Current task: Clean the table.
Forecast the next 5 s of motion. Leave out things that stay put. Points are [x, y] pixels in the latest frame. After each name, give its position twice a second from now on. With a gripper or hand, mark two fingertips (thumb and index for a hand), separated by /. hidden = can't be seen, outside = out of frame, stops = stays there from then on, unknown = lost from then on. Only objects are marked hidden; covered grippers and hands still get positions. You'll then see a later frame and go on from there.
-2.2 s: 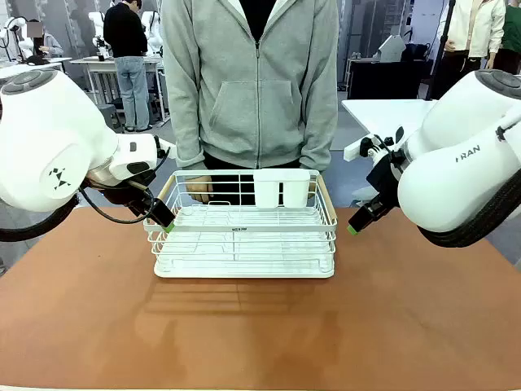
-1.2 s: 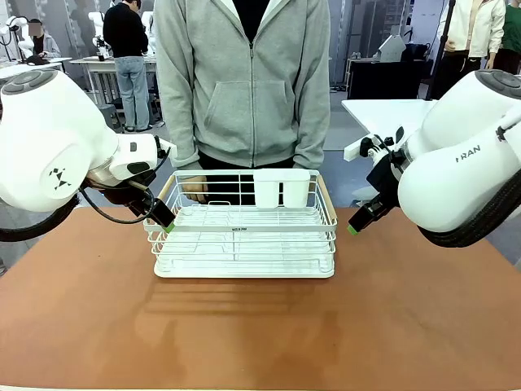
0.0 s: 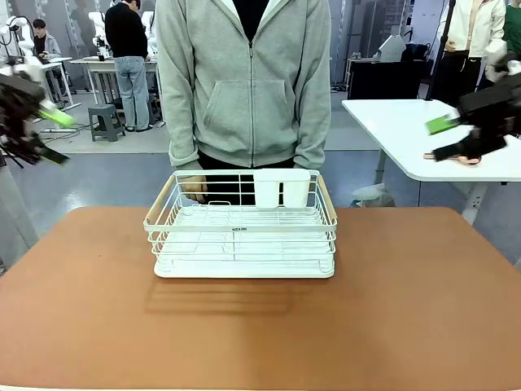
pink lint roller: [455, 156] [455, 156] [455, 156] [455, 156] [455, 156] [455, 156] [367, 126] [315, 117] [322, 123] [391, 150] [408, 162]
hand on the left: [205, 195]/[201, 203] [204, 195]/[199, 203] [202, 198]/[196, 206] [217, 204]/[210, 213] [246, 196]/[239, 206] [274, 189]/[268, 200] [273, 143]/[270, 155] [275, 121]/[277, 133] [266, 120]/[273, 133] [213, 168]/[213, 178] [221, 188]/[218, 198]
hand on the right: [296, 190]/[300, 199] [295, 188]/[299, 197] [289, 183]/[293, 193] [318, 155]/[322, 164] [375, 154]/[382, 160] [432, 152]/[441, 157] [366, 118]/[361, 129] [318, 110]/[310, 122] [315, 121]/[306, 132] [384, 145]/[376, 156] [402, 156]/[395, 167]
robot's left gripper: [73, 130]/[70, 164] outside outside outside stops
robot's right gripper: [432, 157]/[427, 132] outside outside stops

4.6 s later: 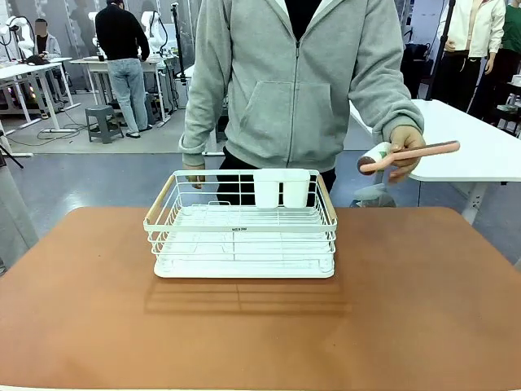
pink lint roller: [401, 156] [409, 164] [400, 158] [395, 153] [403, 153] [407, 155] [411, 156] [414, 156] stops
hand on the left: [203, 178]/[200, 187] [225, 191]/[222, 201] [212, 192]/[210, 202] [201, 194]/[198, 203] [197, 193]/[194, 203] [197, 193]/[194, 203] [198, 193]/[195, 203] [197, 193]/[194, 203] [194, 194]/[191, 204] [191, 195]/[189, 204] [155, 193]/[153, 201]
hand on the right: [394, 151]/[388, 161] [404, 157]/[396, 169] [396, 152]/[388, 163] [391, 147]/[383, 158] [397, 147]/[389, 159] [402, 150]/[393, 161] [406, 151]/[398, 163] [397, 158]/[391, 169] [369, 174]/[365, 184] [341, 191]/[340, 198] [327, 192]/[327, 200]
robot's right gripper: outside outside outside [506, 152]/[495, 100] [461, 163]/[446, 116] [446, 169]/[432, 123] [436, 161]/[429, 134] [433, 158]/[428, 139] [434, 155]/[432, 146] stops

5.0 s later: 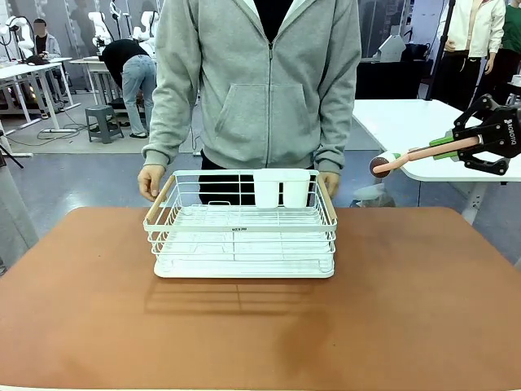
white wire dish rack: [242, 224] [243, 222] [246, 197] [242, 154] [250, 140] [232, 127] [236, 120] [251, 124] [250, 125] stops
pink lint roller: [417, 156] [417, 156] [417, 156] [417, 156] [417, 156] [408, 158] [347, 196] [344, 205] [329, 209] [313, 215] [300, 225]
hand on the left: [155, 193]/[153, 201] [167, 187]/[161, 205] [177, 159]/[174, 180] [185, 135]/[178, 154] [190, 115]/[183, 143] [176, 101]/[169, 127] [183, 97]/[176, 122] [198, 96]/[192, 123] [197, 97]/[191, 125] [195, 97]/[189, 127] [191, 97]/[186, 127]
hand on the right: [327, 192]/[327, 200] [329, 193]/[335, 218] [331, 169]/[320, 180] [328, 149]/[322, 169] [325, 122]/[325, 151] [297, 103]/[299, 134] [300, 97]/[302, 127] [316, 99]/[317, 130] [315, 100]/[316, 131] stops
robot's right gripper: [434, 156]/[432, 146] [434, 156]/[432, 146] [434, 156]/[432, 146] [434, 156]/[432, 146] [434, 156]/[432, 146] [433, 153]/[428, 144] [360, 187]/[354, 182] [359, 193]/[352, 189] [353, 200]/[346, 195] [325, 204]/[319, 199] [313, 216]/[308, 211]

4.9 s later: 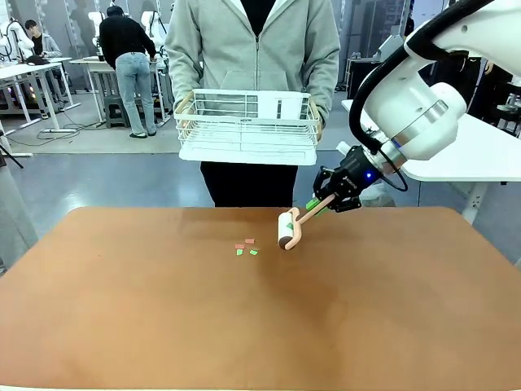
pink lint roller: [300, 223] [300, 230] [300, 235] [299, 238] [290, 240] [263, 241] [224, 240] [224, 232] [223, 225] [255, 218] [344, 209]
red paper scrap: [250, 241] [250, 241] [250, 241] [250, 241] [250, 241] [239, 238] [212, 229] [212, 220] [211, 212] [241, 206] [324, 199]
green paper scrap: [254, 253] [254, 253] [254, 253] [254, 253] [254, 253] [241, 249] [209, 239] [209, 232] [208, 224] [239, 219] [328, 214]
robot's right gripper: [314, 214]/[309, 209] [313, 223]/[309, 218] [316, 230]/[311, 225] [315, 232]/[311, 227] [309, 232]/[305, 226] [279, 235]/[275, 229] [239, 234]/[235, 229] [230, 219]/[225, 213] [234, 216]/[230, 210] [258, 210]/[253, 204] [373, 197]/[366, 193]

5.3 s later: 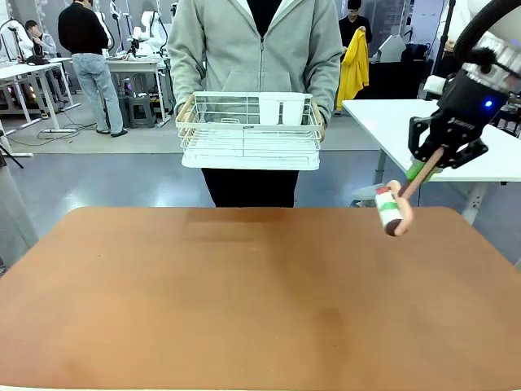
white wire dish rack: [251, 130] [255, 130] [256, 133] [252, 146] [248, 187] [253, 219] [253, 222] stops
pink lint roller: [404, 198] [427, 203] stops
red paper scrap: [383, 190] [406, 198] stops
green paper scrap: [388, 206] [413, 214] stops
hand on the left: [194, 99]/[189, 130] [198, 99]/[192, 130] [200, 102]/[194, 132] [197, 112]/[190, 137] [176, 153]/[174, 173] [170, 189]/[174, 211] [174, 186]/[172, 201] [183, 184]/[178, 193] [209, 179]/[206, 188] [210, 182]/[207, 191] [205, 182]/[201, 191]
hand on the right: [314, 103]/[317, 135] [318, 104]/[322, 135] [321, 107]/[324, 139] [322, 118]/[322, 150] [323, 147]/[324, 171] [335, 174]/[338, 200] [331, 177]/[333, 193] [326, 180]/[329, 189] [335, 185]/[336, 194] [325, 187]/[326, 195] [308, 184]/[311, 194]
robot's right gripper: [423, 181]/[414, 178] [444, 186]/[433, 183] stops

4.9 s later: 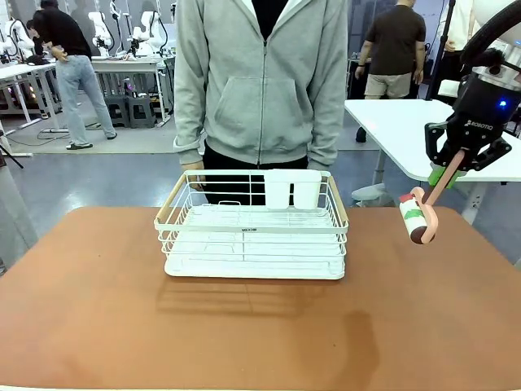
pink lint roller: [427, 203] [432, 187] [433, 188] [414, 193] [409, 219] [406, 228] [405, 235] [406, 239] [410, 251] stops
red paper scrap: [406, 198] [418, 182] [440, 198] [422, 201] [419, 225] [414, 234] [415, 239] [419, 236] stops
green paper scrap: [413, 214] [416, 196] [427, 201] [408, 203] [405, 227] [401, 235] stops
brown paper scrap: hidden hidden [422, 210] [402, 210] [399, 234] [394, 241] [393, 246] hidden hidden hidden hidden
hand on the left: [204, 182]/[200, 191] [210, 184]/[204, 193] [205, 185]/[200, 194] [211, 187]/[206, 196] [214, 189]/[209, 198] [215, 190]/[210, 199] [213, 190]/[208, 199] [212, 190]/[207, 199] stops
hand on the right: [309, 184]/[313, 194] [300, 183]/[304, 193] [297, 183]/[300, 193] [300, 183]/[304, 193] [304, 184]/[307, 194] [304, 184]/[307, 194] [303, 184]/[306, 194] stops
robot's right gripper: [444, 186]/[433, 183] [448, 173]/[438, 169] [447, 176]/[440, 170] [427, 186]/[422, 179] [423, 211]/[420, 205] [417, 221]/[414, 215] [420, 230]/[413, 215] [426, 237]/[415, 212] [439, 235]/[423, 202] [442, 231]/[425, 198] [442, 231]/[425, 199]

